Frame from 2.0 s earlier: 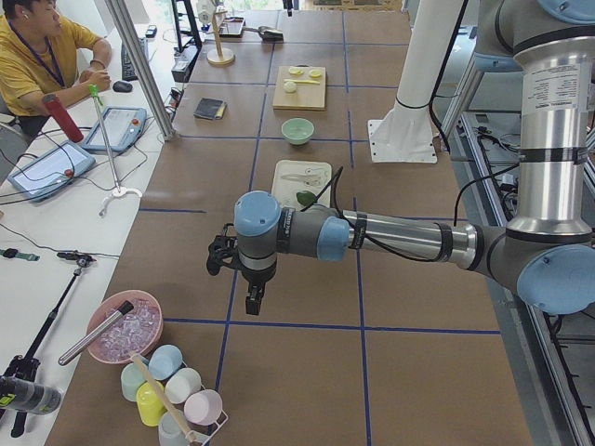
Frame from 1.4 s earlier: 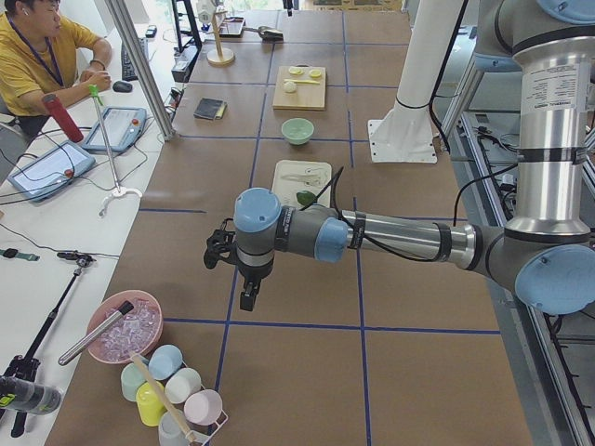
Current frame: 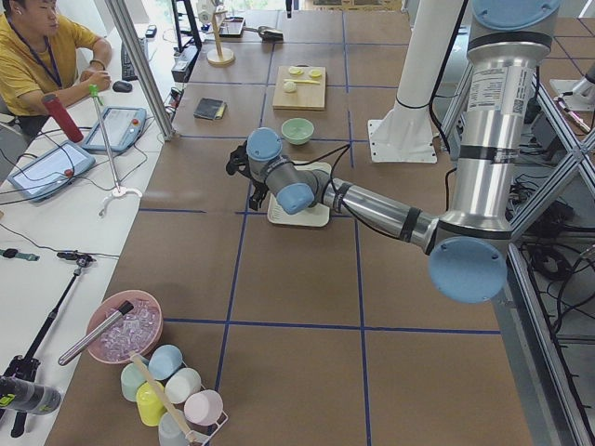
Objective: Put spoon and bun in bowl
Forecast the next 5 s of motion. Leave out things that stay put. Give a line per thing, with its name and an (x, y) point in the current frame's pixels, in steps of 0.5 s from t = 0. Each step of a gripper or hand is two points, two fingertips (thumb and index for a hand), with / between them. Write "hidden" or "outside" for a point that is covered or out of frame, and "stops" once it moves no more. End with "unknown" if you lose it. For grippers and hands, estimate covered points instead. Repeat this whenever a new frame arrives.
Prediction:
white spoon: hidden (297, 177) (297, 177) (297, 177) (297, 177) (293, 168) (284, 146) (277, 126) (281, 120) hidden hidden
robot's left gripper: (259, 206)/(272, 184) (269, 179)/(278, 159) (285, 176)/(292, 160) (290, 183)/(296, 169) (291, 183)/(295, 173) (293, 180)/(294, 177) (285, 158)/(286, 155) (275, 130)/(276, 126) (279, 124)/(280, 121) (281, 128)/(284, 121) (267, 141)/(273, 125)

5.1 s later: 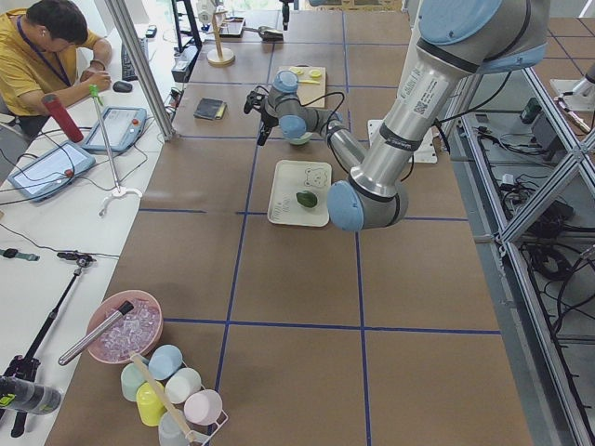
robot's left gripper: (258, 146)/(266, 130) (248, 159)/(257, 143) (248, 159)/(257, 142) (248, 161)/(257, 145) (248, 161)/(257, 145) (248, 161)/(257, 144) (249, 159)/(259, 142) (255, 160)/(265, 143) (255, 161)/(265, 144) (255, 163)/(265, 146) (252, 182)/(264, 166)
robot's right gripper: (287, 33)/(286, 28) (285, 67)/(286, 61) (287, 84)/(289, 76) (290, 92)/(291, 82) (290, 94)/(291, 84) (290, 93)/(290, 88) (287, 91)/(288, 88) (285, 99)/(287, 96) (296, 118)/(298, 114) (296, 123)/(300, 116) (287, 104)/(292, 96)

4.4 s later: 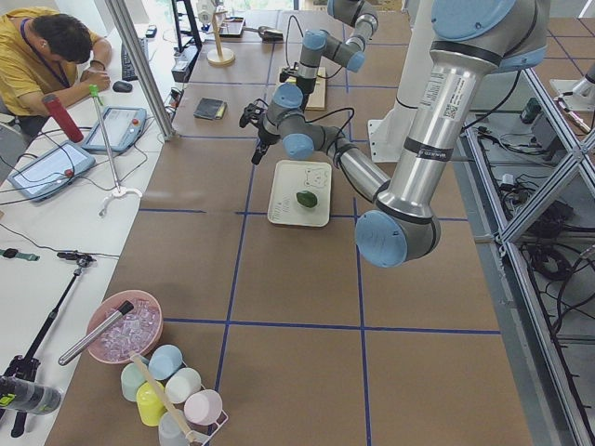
hand on the left: (100, 73)/(109, 79) (99, 71)/(107, 76) (99, 68)/(106, 73) (96, 65)/(104, 69) stops
hand on the right: (87, 71)/(84, 78) (85, 69)/(81, 76) (82, 68)/(79, 74) (81, 62)/(80, 69) (82, 58)/(82, 66) (90, 61)/(91, 68) (95, 63)/(97, 69) stops
robot's left gripper: (255, 163)/(265, 146) (253, 177)/(265, 161) (231, 222)/(251, 206) (223, 275)/(245, 251) (232, 295)/(252, 268) (231, 307)/(250, 280) (235, 300)/(249, 270) (249, 298)/(261, 268) (243, 297)/(258, 268) (247, 301)/(260, 272) (246, 305)/(259, 275)
robot's right gripper: (296, 123)/(300, 117) (288, 109)/(293, 101) (285, 61)/(287, 53) (292, 21)/(291, 14) (294, 14)/(292, 6) (295, 16)/(292, 9) (295, 24)/(292, 16) (294, 25)/(291, 17) (290, 23)/(287, 15) (292, 18)/(290, 11) (297, 11)/(294, 4)

